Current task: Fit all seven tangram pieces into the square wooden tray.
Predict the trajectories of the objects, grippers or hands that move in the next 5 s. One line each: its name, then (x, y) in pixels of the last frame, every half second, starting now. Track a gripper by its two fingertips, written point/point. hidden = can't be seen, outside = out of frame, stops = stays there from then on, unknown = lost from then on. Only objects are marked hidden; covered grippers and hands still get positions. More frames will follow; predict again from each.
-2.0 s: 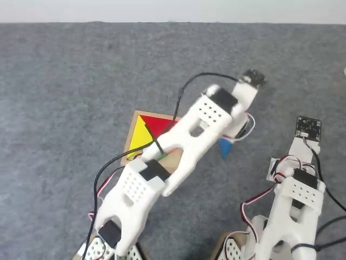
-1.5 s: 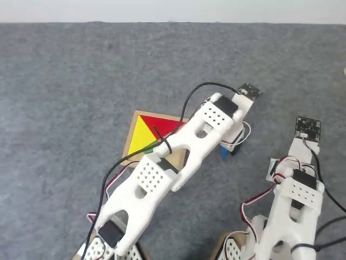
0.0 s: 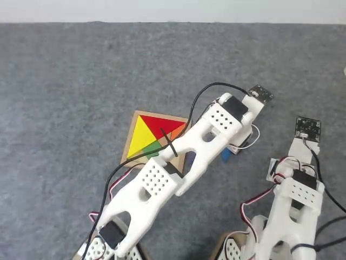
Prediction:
left gripper: (222, 145)/(234, 153) (219, 148)/(233, 158) (219, 147)/(232, 156) (221, 147)/(234, 155) (221, 143)/(231, 150) (214, 125)/(225, 131) (39, 89)/(56, 83) (50, 120)/(65, 114) (57, 139)/(70, 132) stops
right gripper: (270, 177)/(283, 179) (270, 177)/(283, 179) (270, 177)/(283, 179) (270, 177)/(283, 179) (270, 177)/(283, 179) (270, 177)/(283, 179) (228, 153)/(244, 153) (218, 146)/(235, 152) (211, 141)/(230, 152) (210, 141)/(230, 152) (208, 145)/(229, 153)

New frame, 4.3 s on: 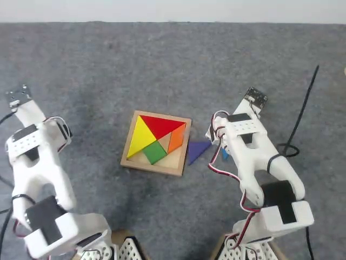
small blue triangle: (227, 149) (225, 150) (224, 152) (222, 153) (221, 153) (221, 152) (219, 149) hidden (156, 146) hidden hidden
right gripper: (210, 140)/(230, 152) (208, 144)/(229, 153) (207, 147)/(229, 153) (205, 151)/(229, 154) (207, 148)/(228, 152) (211, 146)/(228, 151) (211, 143)/(226, 147) (180, 145)/(196, 146) (153, 141)/(168, 146) (142, 143)/(157, 151) (135, 148)/(149, 157)

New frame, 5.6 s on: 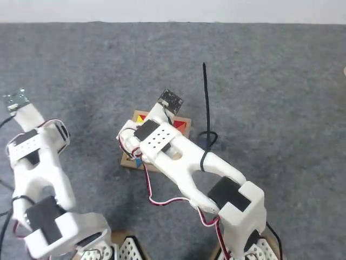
left gripper: (55, 141)/(67, 134) (80, 120)/(95, 118) (120, 145)/(135, 151) (126, 158)/(140, 166) (127, 162)/(140, 171) (130, 161)/(142, 169) (125, 155)/(136, 163) (120, 150)/(130, 157) (124, 148)/(133, 154) (130, 148)/(140, 154) (129, 146)/(138, 152)
right gripper: (130, 148)/(149, 159) (181, 97)/(203, 101) (214, 146)/(232, 143) (226, 165)/(242, 160) stops

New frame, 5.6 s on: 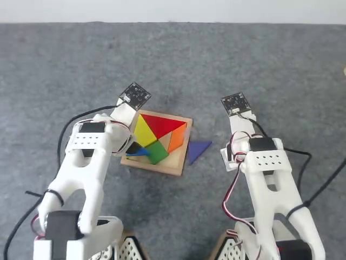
small blue triangle: (139, 151) (140, 157) stops
left gripper: (127, 144)/(136, 150) (129, 148)/(138, 155) (127, 150)/(136, 157) (124, 144)/(134, 150) (120, 157)/(129, 163) (122, 160)/(131, 166) (122, 149)/(133, 155) (120, 138)/(136, 138) (108, 138)/(124, 135) stops
right gripper: (225, 165)/(242, 160) (225, 165)/(242, 160) (225, 165)/(242, 160) (225, 165)/(242, 160) (225, 165)/(242, 160) (225, 165)/(242, 160) (222, 165)/(238, 160) (204, 163)/(220, 158) (185, 159)/(201, 155) (200, 147)/(216, 147) (215, 136)/(231, 139)

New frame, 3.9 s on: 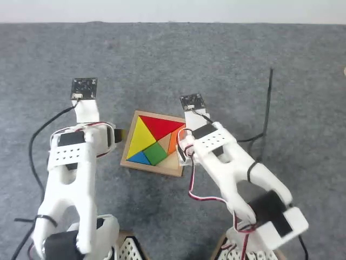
purple triangle: hidden hidden hidden (233, 144) (229, 144) (220, 146) hidden hidden hidden hidden hidden
left gripper: (108, 138)/(124, 135) (109, 138)/(125, 136) (109, 138)/(126, 136) (111, 138)/(127, 137) (115, 138)/(131, 138) (115, 138)/(131, 138) (115, 138)/(131, 138) (115, 138)/(131, 138) (117, 138)/(133, 138) stops
right gripper: (182, 161)/(198, 157) (197, 150)/(213, 149) (212, 138)/(228, 140) (227, 131)/(243, 135) (236, 139)/(249, 143) (219, 147)/(233, 147) (207, 148)/(222, 147) (199, 144)/(214, 142) (198, 138)/(214, 136) (204, 131)/(220, 130) (205, 127)/(222, 129)

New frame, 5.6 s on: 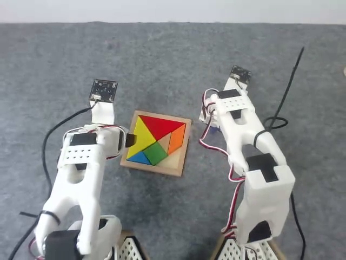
purple triangle: (218, 123) (223, 121) (227, 119) (230, 118) (231, 121) hidden hidden hidden hidden (208, 131) (208, 131)
right gripper: (207, 121)/(223, 127) (212, 114)/(228, 124) (216, 109)/(233, 121) (219, 108)/(236, 119) (222, 114)/(239, 124) (214, 124)/(228, 125) (200, 134)/(209, 122) (197, 135)/(208, 122) (198, 133)/(212, 123) stops

